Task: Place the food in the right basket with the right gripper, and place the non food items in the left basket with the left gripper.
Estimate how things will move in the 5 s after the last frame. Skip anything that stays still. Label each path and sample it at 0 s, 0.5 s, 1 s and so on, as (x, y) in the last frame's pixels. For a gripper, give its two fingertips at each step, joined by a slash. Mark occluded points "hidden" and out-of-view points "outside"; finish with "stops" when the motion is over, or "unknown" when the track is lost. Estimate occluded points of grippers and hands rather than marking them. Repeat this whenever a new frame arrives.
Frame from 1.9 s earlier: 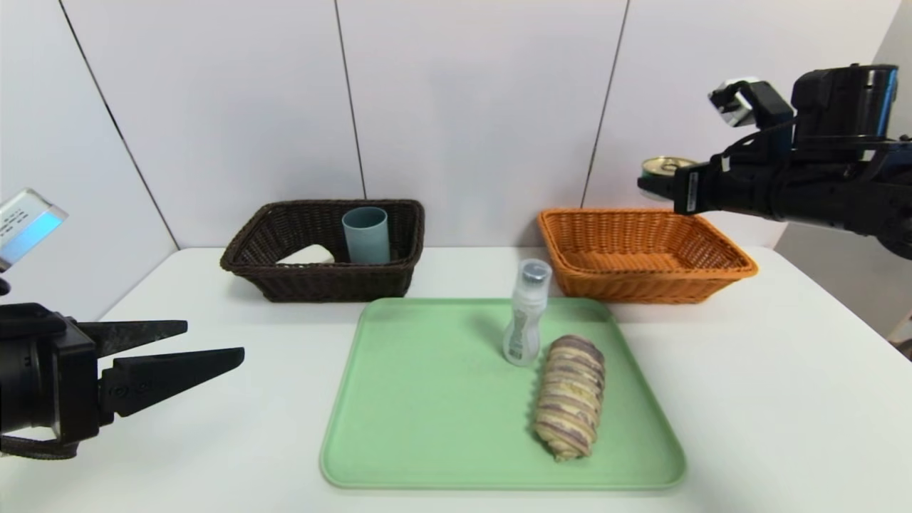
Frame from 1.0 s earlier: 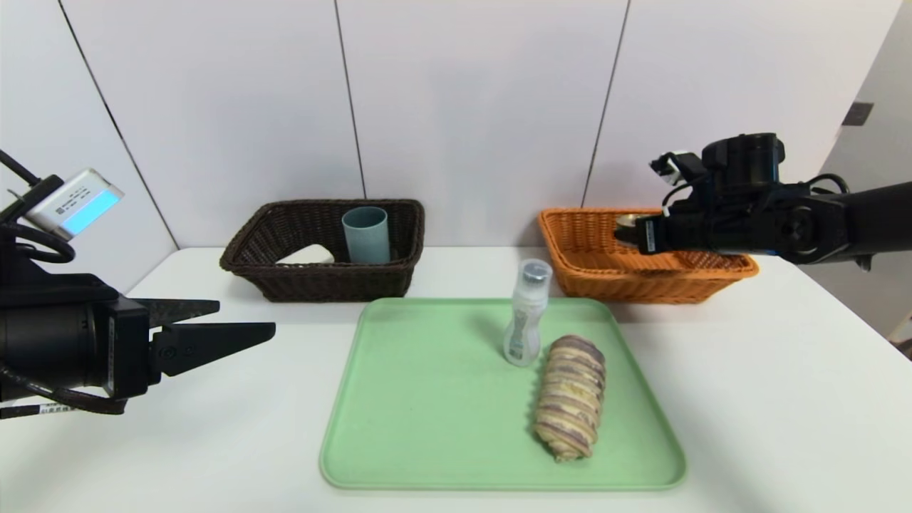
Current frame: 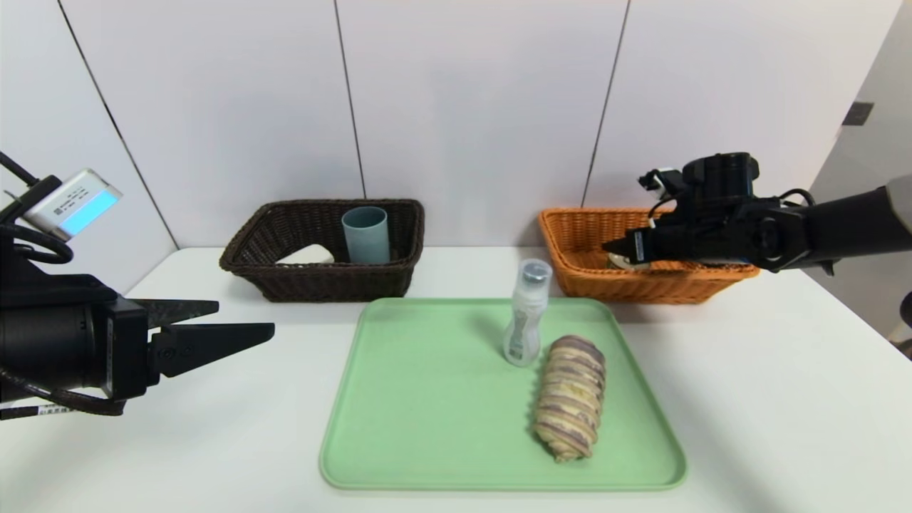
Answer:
white plastic bottle: (526, 312) (526, 312) (526, 312) (526, 312) (526, 312) (526, 312) (526, 312) (526, 312) (526, 312) (526, 305) (527, 284)
robot's left gripper: (215, 308)/(268, 325) (214, 308)/(267, 325) (211, 307)/(264, 325) (211, 309)/(264, 328) (261, 292)/(312, 317) (384, 276)/(444, 294) (467, 280)/(533, 301) (502, 287)/(566, 324) (516, 297)/(576, 336) (524, 297)/(581, 334) (534, 301)/(560, 317)
robot's right gripper: (614, 244)/(653, 237) (619, 221)/(667, 214) (641, 194)/(695, 192) (668, 221)/(723, 214) (694, 248)/(751, 235) (726, 268)/(778, 248) (734, 270)/(786, 248) stops

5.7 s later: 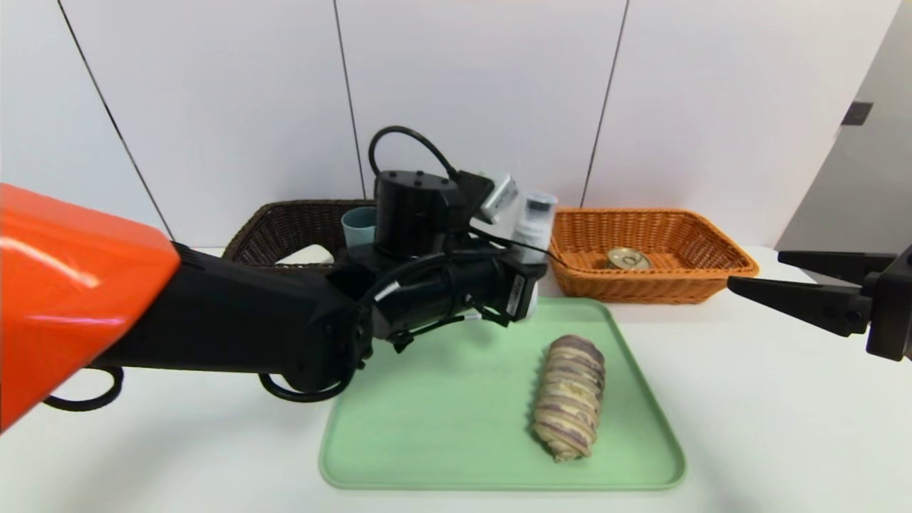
white plastic bottle: (529, 255) (416, 202) (308, 155) (293, 173) (294, 197) (295, 213) (295, 218) stops
robot's left gripper: (528, 262)/(547, 272) (429, 178)/(447, 182) (314, 159)/(332, 161) (285, 177)/(302, 178) (292, 193)/(308, 194) (294, 212)/(309, 212) (295, 217)/(309, 217) (285, 217)/(316, 218) (267, 195)/(313, 196) (239, 154)/(296, 154) (213, 132)/(276, 122)
robot's right gripper: (739, 274)/(793, 251) (740, 274)/(793, 250) (740, 277)/(792, 251) (739, 281)/(792, 255) (741, 277)/(794, 250) (742, 275)/(796, 247) (736, 271)/(789, 242) (737, 266)/(789, 237) (740, 262)/(793, 233) (751, 261)/(803, 231) (760, 258)/(811, 227)

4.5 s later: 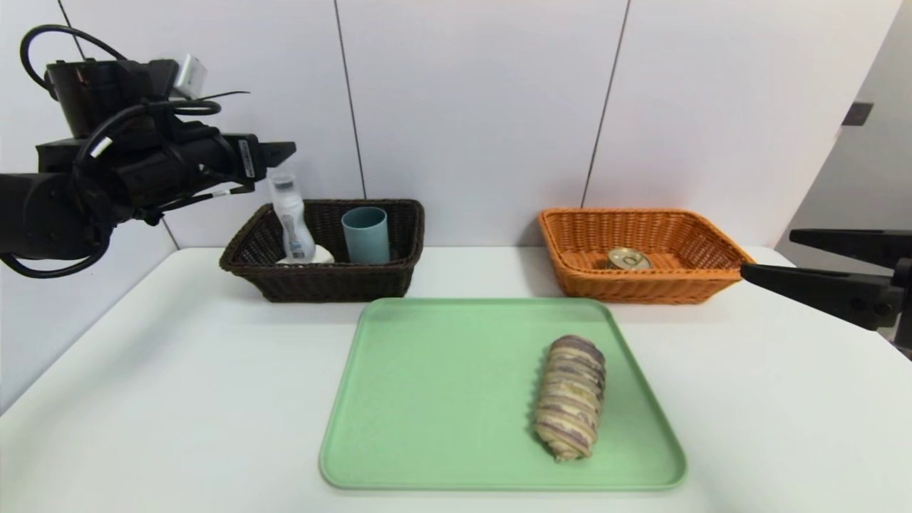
purple striped bread roll: (570, 398) (570, 398) (570, 398) (570, 398) (570, 398) (570, 398) (570, 398) (570, 394) (572, 375) (587, 301) (646, 204)
robot's left gripper: (237, 151)/(294, 151) (214, 135)/(277, 124) (260, 204)/(327, 193) (280, 268)/(349, 275) (276, 277)/(346, 293) stops
robot's right gripper: (752, 261)/(804, 231) (760, 259)/(811, 228) (728, 272)/(778, 239) (641, 321)/(705, 288) (586, 332)/(667, 330) (548, 351)/(630, 363) (531, 366)/(609, 378) (539, 378)/(596, 386) (566, 376)/(572, 377) (582, 297)/(588, 298) (639, 195)/(645, 196)

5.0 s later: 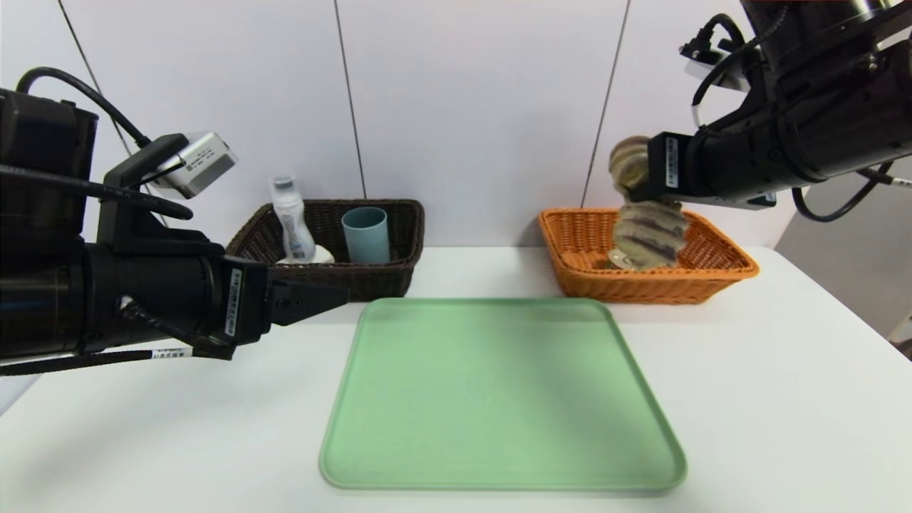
purple striped bread roll: (646, 204) (658, 172) (669, 201) (666, 209) (656, 233) (651, 241) (642, 248) stops
robot's left gripper: (275, 276)/(345, 291) (276, 277)/(345, 292) (275, 280)/(345, 294) (274, 284)/(343, 299) (274, 288)/(343, 303) (274, 288)/(343, 302) (271, 286)/(341, 300) (253, 273)/(324, 285) (184, 264)/(260, 271) (107, 325)/(194, 336) (4, 411)/(105, 430)
robot's right gripper: (639, 195)/(645, 196) (663, 164)/(668, 161) (676, 193)/(678, 189) (672, 202)/(674, 197) (658, 223)/(662, 213) (654, 241)/(668, 205) (654, 244)/(672, 198) (665, 225)/(696, 174) (736, 202)/(805, 149) outside outside

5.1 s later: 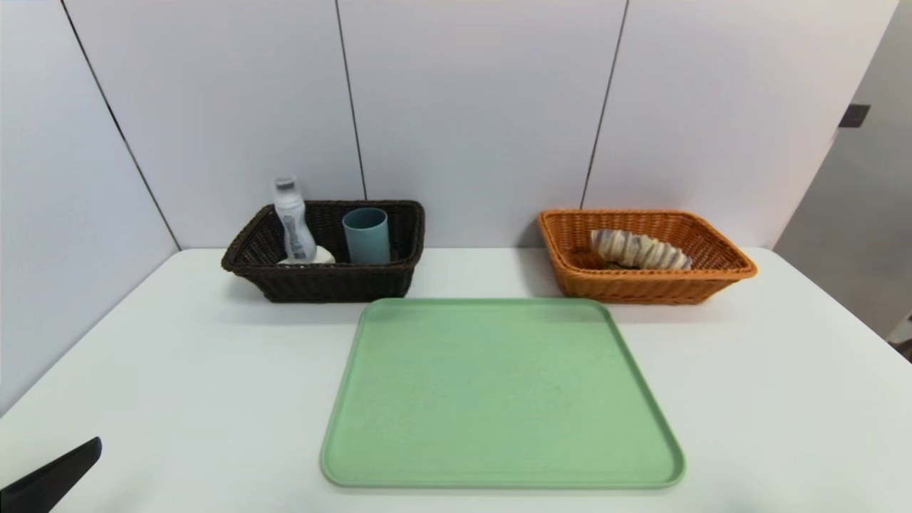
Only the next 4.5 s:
robot's left gripper: outside/(96, 440) outside/(49, 508) outside outside outside outside outside stops

